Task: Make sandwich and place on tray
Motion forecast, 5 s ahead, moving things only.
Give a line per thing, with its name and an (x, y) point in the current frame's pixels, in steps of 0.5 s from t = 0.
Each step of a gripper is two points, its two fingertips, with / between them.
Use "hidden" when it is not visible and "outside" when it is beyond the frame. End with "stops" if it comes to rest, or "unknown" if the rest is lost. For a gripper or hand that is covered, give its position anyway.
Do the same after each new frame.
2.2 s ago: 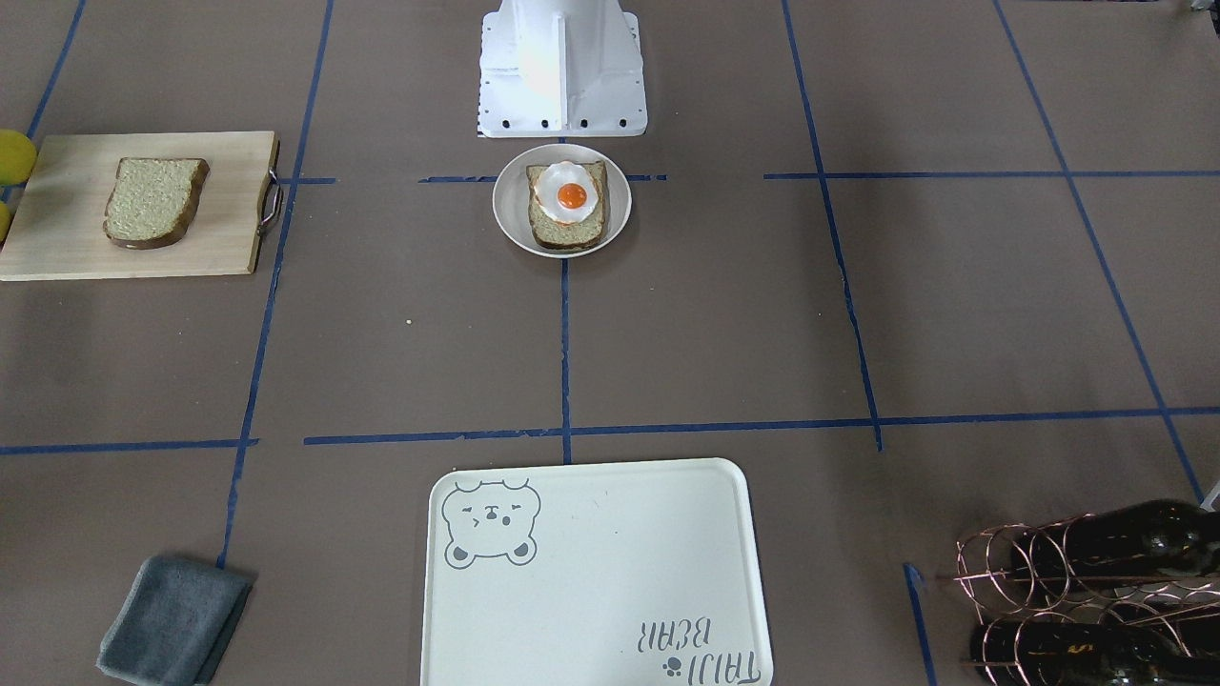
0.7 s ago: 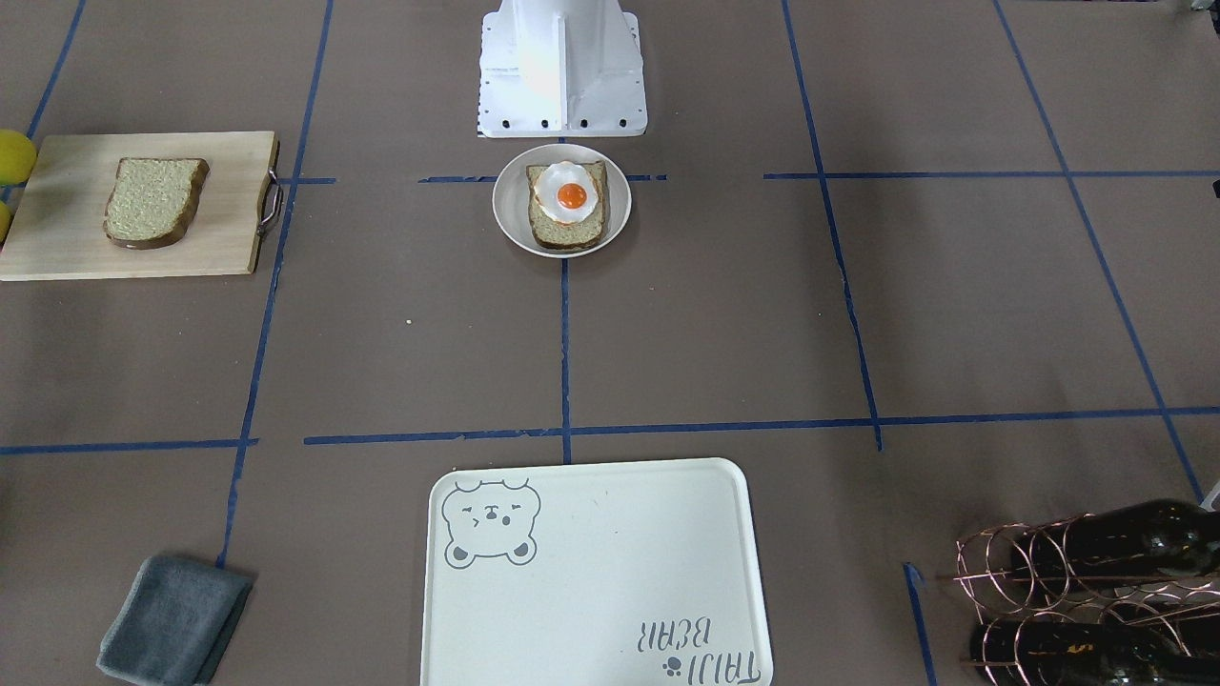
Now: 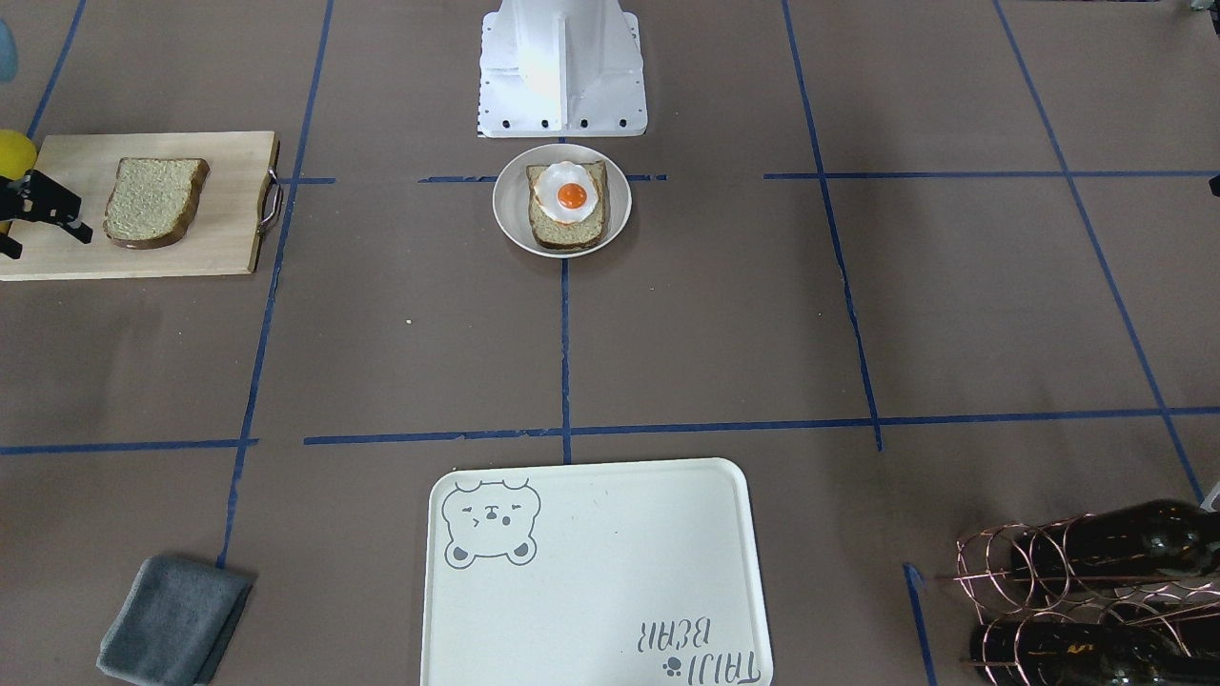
plain bread slice: (154, 202) (154, 202) (157, 202) (159, 202) (162, 202) (172, 201) (196, 193) (215, 185) (248, 182) (328, 184) (422, 179)
robot's right gripper: (93, 238)/(29, 252) (129, 201)/(77, 210) (137, 199)/(104, 202) (132, 201)/(115, 202) (124, 201)/(123, 201) (135, 195)/(135, 195) (156, 182)/(155, 182) (170, 167)/(170, 167) (198, 160)/(198, 160) (285, 168)/(285, 169) (436, 166)/(436, 166)

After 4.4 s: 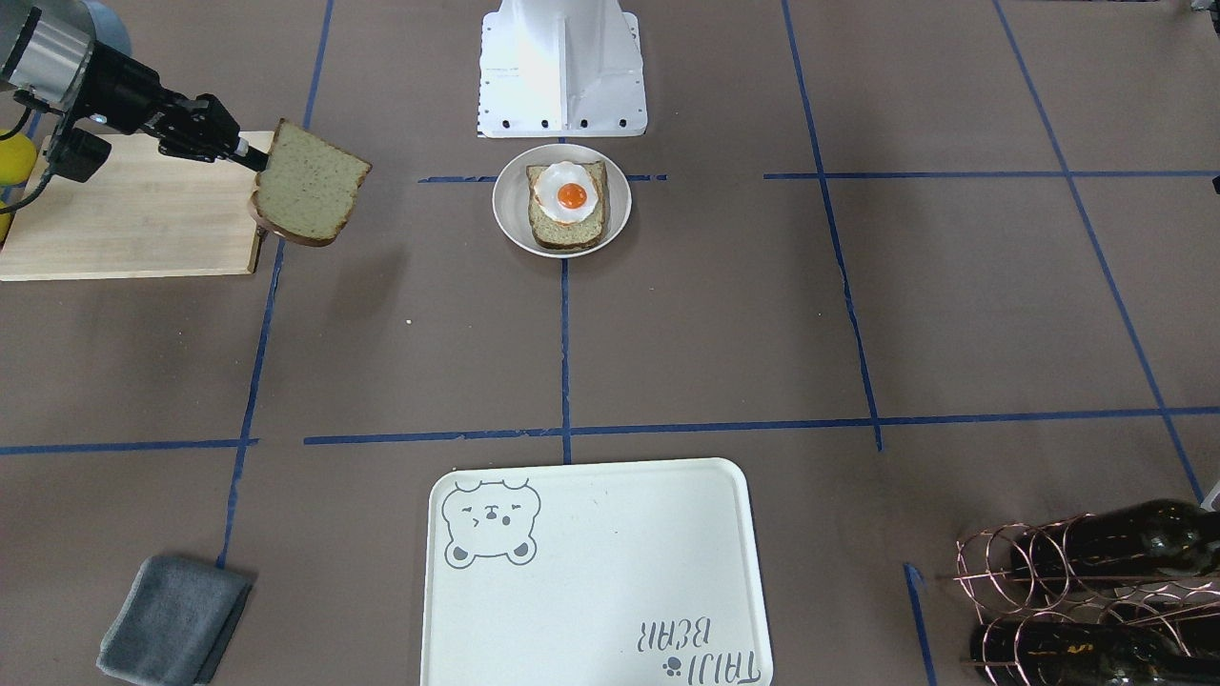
plain bread slice: (309, 185) (403, 180) (497, 175) (568, 173) (566, 180) stops
robot's left gripper: outside/(1218, 191) outside/(1218, 190) outside/(1218, 190) outside/(1218, 188) outside/(1218, 188) outside/(1218, 187) outside/(1180, 188) (1071, 223)/(1021, 194) (888, 207)/(841, 184) (774, 204)/(728, 189) (684, 211)/(645, 207)
robot's right gripper: (260, 168)/(260, 168) (406, 168)/(405, 168) (515, 156)/(515, 156) (535, 165)/(534, 165) (534, 172)/(533, 172) (540, 168)/(522, 182) (500, 194)/(463, 217) (367, 246)/(327, 257) (275, 270)/(228, 284) (199, 283)/(145, 300) (127, 300)/(63, 321)

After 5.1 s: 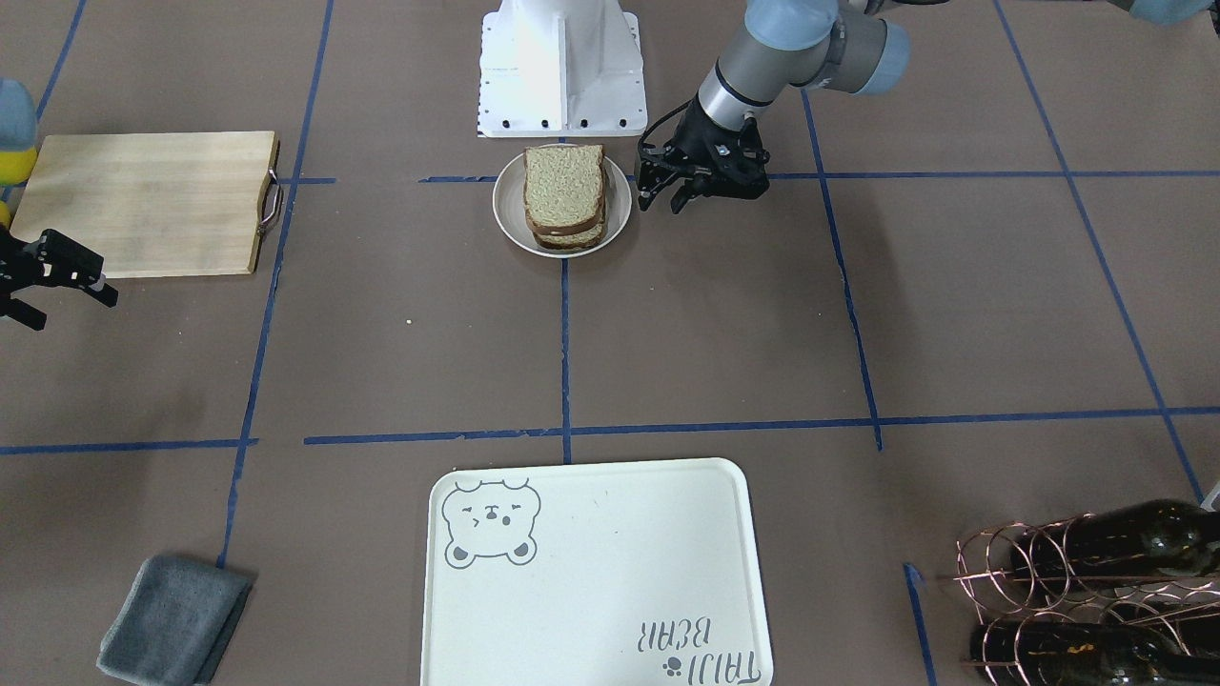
plain bread slice: (564, 189) (564, 189) (564, 189) (561, 189) (558, 190) (539, 220) (510, 269) (491, 331) (540, 476) (561, 533) (572, 561)
round white plate: (560, 200) (560, 200) (560, 200) (559, 201) (557, 202) (539, 232) (511, 282) (493, 344) (547, 487) (568, 541) (578, 567)
bread slice with egg: (568, 204) (568, 204) (568, 204) (566, 205) (563, 205) (546, 235) (519, 283) (502, 344) (553, 485) (572, 539) (580, 564)
robot's left gripper: (673, 211)/(640, 207) (646, 197)/(622, 196) (636, 193)/(615, 193) (631, 195)/(613, 195) (619, 195)/(611, 195) (599, 179)/(596, 179) (564, 182)/(562, 182) (553, 303)/(551, 304) (591, 427)/(589, 429) (629, 494)/(627, 496) (629, 493)/(617, 503)
robot's right gripper: (115, 302)/(49, 323) (96, 304)/(28, 327) (97, 304)/(28, 327) (97, 302)/(29, 325) (97, 301)/(28, 324) (95, 300)/(27, 323) (95, 295)/(27, 318) (92, 282)/(26, 306) stops

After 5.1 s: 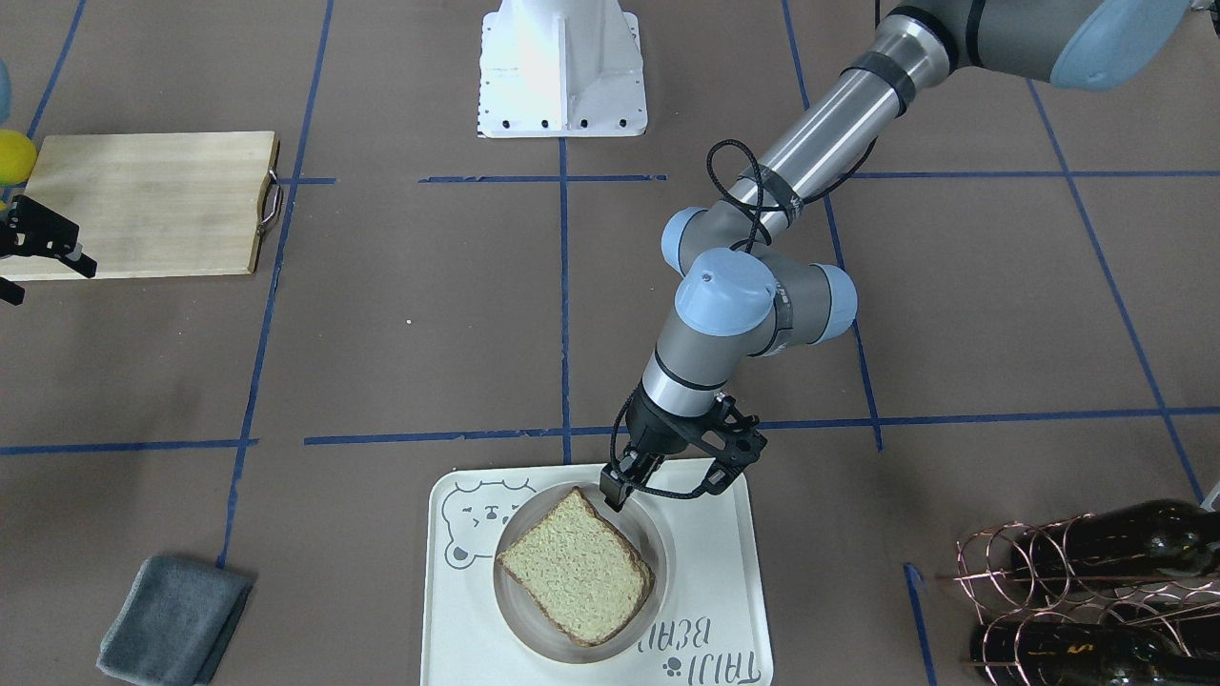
robot's left gripper: (632, 491)/(616, 505) (692, 462)/(671, 474) (875, 382)/(849, 381) (1151, 338)/(1104, 326) outside outside outside outside outside outside outside
robot's right gripper: (91, 273)/(25, 298) (88, 278)/(20, 301) (8, 301)/outside outside outside outside outside outside outside outside outside

